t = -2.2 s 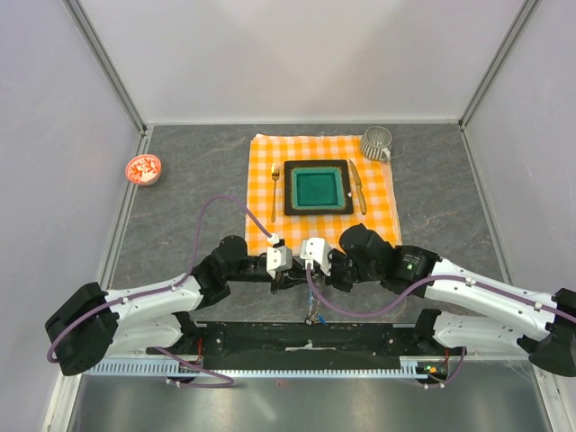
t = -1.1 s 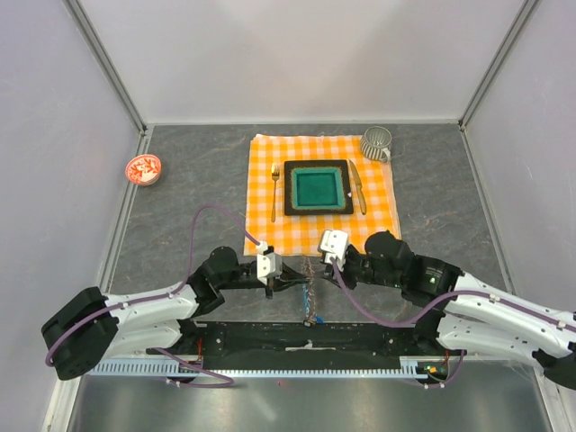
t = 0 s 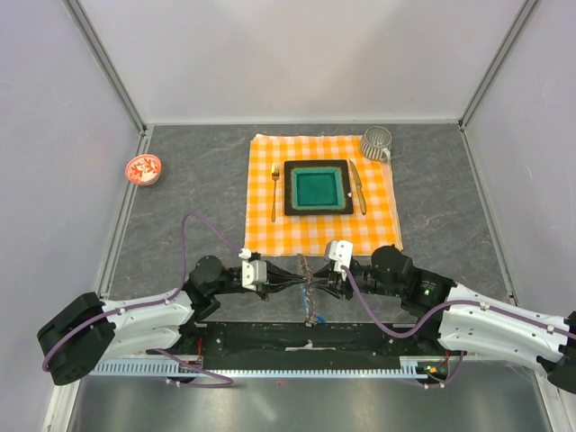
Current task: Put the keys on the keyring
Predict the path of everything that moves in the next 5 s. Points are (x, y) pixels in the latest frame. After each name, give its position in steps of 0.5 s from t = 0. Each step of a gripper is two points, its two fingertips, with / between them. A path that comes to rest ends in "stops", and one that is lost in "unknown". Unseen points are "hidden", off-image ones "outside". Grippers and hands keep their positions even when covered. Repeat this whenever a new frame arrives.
robot's left gripper: (306, 279)/(306, 279) (306, 281)/(306, 281) (308, 283)/(308, 283) (307, 280)/(307, 280) (306, 278)/(306, 278) (306, 279)/(306, 279) (299, 264)/(302, 280) (300, 274)/(302, 283) (306, 280)/(307, 281) (306, 279)/(306, 279) (302, 277)/(302, 277)
robot's right gripper: (311, 283)/(313, 275) (311, 280)/(311, 280) (304, 286)/(304, 286) (312, 278)/(314, 274) (309, 284)/(310, 276) (304, 281)/(304, 281) (306, 278)/(306, 278) (308, 280)/(308, 280) (308, 282)/(308, 282) (309, 280)/(310, 273) (312, 284)/(316, 273)

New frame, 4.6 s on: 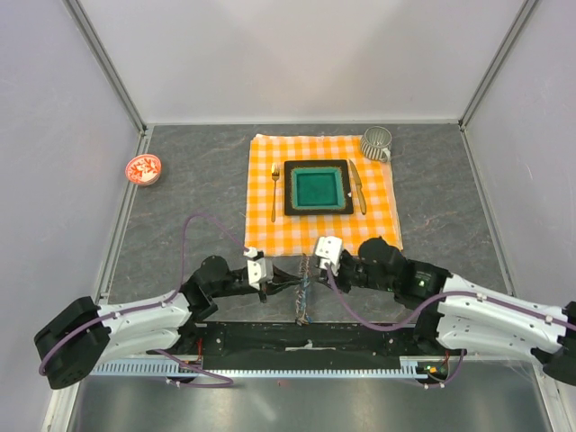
robot's right gripper: (312, 277)/(315, 266) (309, 283)/(312, 272) (306, 282)/(310, 274) (308, 279)/(308, 279) (303, 282)/(303, 282) (300, 285)/(300, 285) (305, 284)/(308, 276) (314, 275)/(317, 267) (308, 281)/(310, 273) (304, 283)/(305, 276) (303, 281)/(303, 280)

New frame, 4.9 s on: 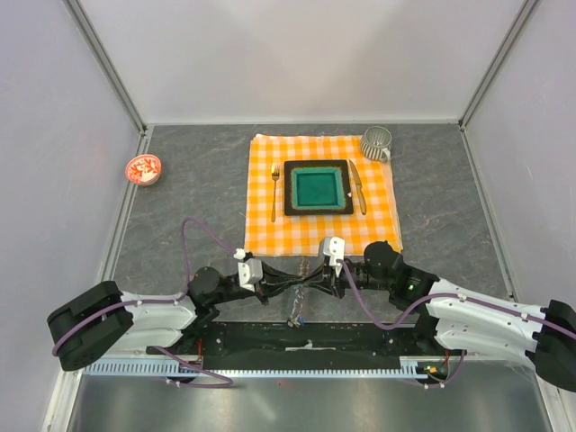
large metal keyring with blue handle and tagged keys: (300, 291) (301, 291) (307, 279) (304, 282) (304, 288) (303, 289) (306, 289) (305, 291) (306, 291) (303, 286) (301, 282)
robot's left gripper: (303, 279)/(303, 279) (303, 280)/(303, 280) (295, 257)/(298, 270) (292, 259)/(297, 272) (299, 265)/(302, 277) (303, 273)/(305, 281) (302, 273)/(303, 278) (304, 276)/(304, 277) (307, 278)/(307, 278) (298, 275)/(298, 275) (297, 267)/(297, 267)
robot's right gripper: (303, 281)/(303, 280) (303, 281)/(303, 281) (307, 268)/(307, 268) (310, 268)/(310, 268) (308, 276)/(308, 276) (307, 277)/(307, 277) (306, 277)/(306, 277) (306, 278)/(306, 278) (308, 279)/(308, 279) (318, 274)/(320, 266) (307, 280)/(311, 270)

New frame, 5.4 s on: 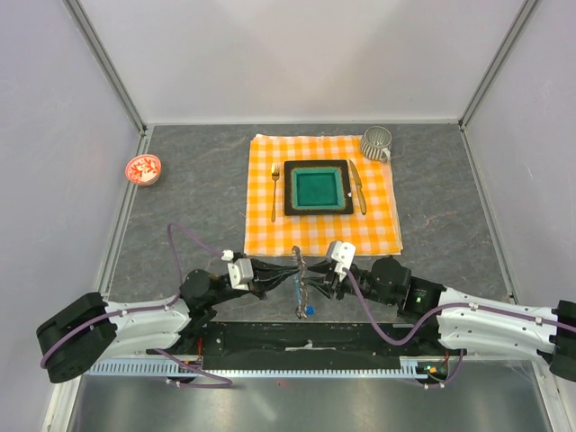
large metal keyring with blue handle and tagged keys: (301, 282) (299, 286) (295, 288) (294, 291) (300, 292) (299, 292) (298, 292) (298, 293) (298, 291) (301, 298) (302, 301)
robot's left gripper: (299, 268)/(299, 268) (300, 271)/(300, 271) (303, 274)/(303, 274) (304, 274)/(304, 274) (303, 276)/(303, 276) (302, 279)/(302, 279) (303, 280)/(303, 280) (302, 279)/(302, 279) (288, 268)/(293, 283) (294, 275)/(297, 290) (298, 278)/(300, 290)
robot's right gripper: (303, 278)/(307, 268) (302, 278)/(302, 278) (298, 283)/(298, 283) (295, 286)/(297, 282) (309, 276)/(313, 267) (309, 276)/(312, 267) (301, 284)/(302, 275) (300, 282)/(300, 282) (306, 274)/(306, 274) (307, 285)/(307, 285) (305, 287)/(305, 287)

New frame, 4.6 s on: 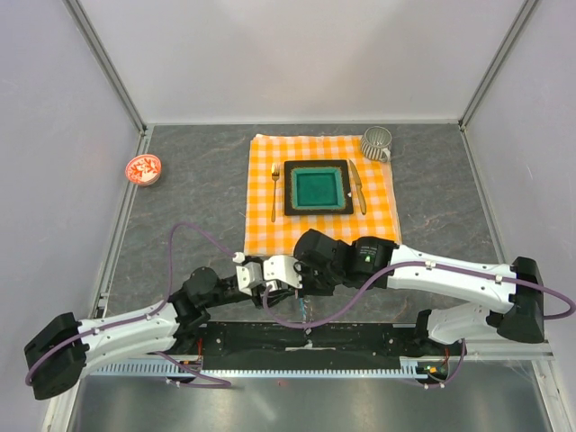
large metal keyring with blue handle and tagged keys: (302, 301) (302, 301) (302, 301) (302, 300) (301, 299) (299, 298) (296, 299) (300, 294) (312, 286) (311, 281) (311, 281)
robot's left gripper: (295, 275)/(299, 289) (299, 280)/(301, 291) (301, 282)/(302, 289) (301, 283)/(301, 286) (301, 285)/(301, 285) (304, 281)/(304, 281) (305, 286)/(305, 286) (306, 280)/(306, 280) (310, 273)/(310, 273) (312, 270)/(312, 270) (313, 268)/(313, 268)
robot's right gripper: (306, 286)/(306, 286) (306, 287)/(306, 287) (305, 286)/(305, 286) (303, 284)/(303, 284) (303, 284)/(303, 284) (307, 284)/(309, 273) (321, 279)/(327, 270) (318, 281)/(325, 273) (313, 283)/(320, 271) (317, 276)/(322, 267) (316, 274)/(321, 267)

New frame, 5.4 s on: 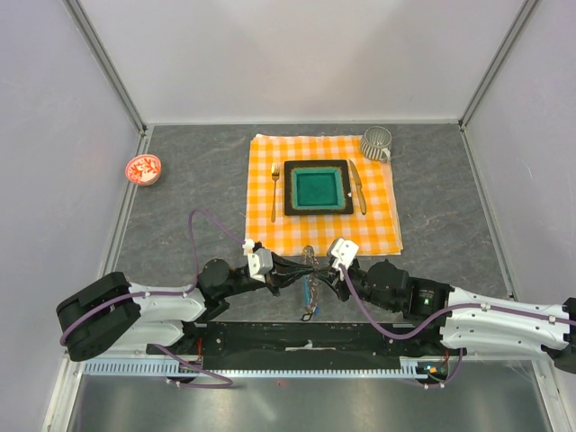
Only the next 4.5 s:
large metal keyring with blue handle and tagged keys: (311, 281) (311, 280) (309, 277) (316, 286) (316, 289) (309, 291) (303, 293) (300, 284) (308, 304) (302, 289)
robot's left gripper: (314, 268)/(314, 268) (317, 269)/(317, 269) (324, 268)/(324, 268) (320, 270)/(320, 270) (314, 275)/(314, 275) (308, 284)/(308, 284) stops
robot's right gripper: (315, 272)/(315, 272) (314, 272)/(314, 272) (317, 271)/(317, 271) (316, 280)/(321, 271) (329, 268)/(336, 257) (316, 275)/(322, 264) (307, 288)/(310, 277) (306, 288)/(308, 280) (307, 286)/(308, 280) (305, 286)/(305, 285)

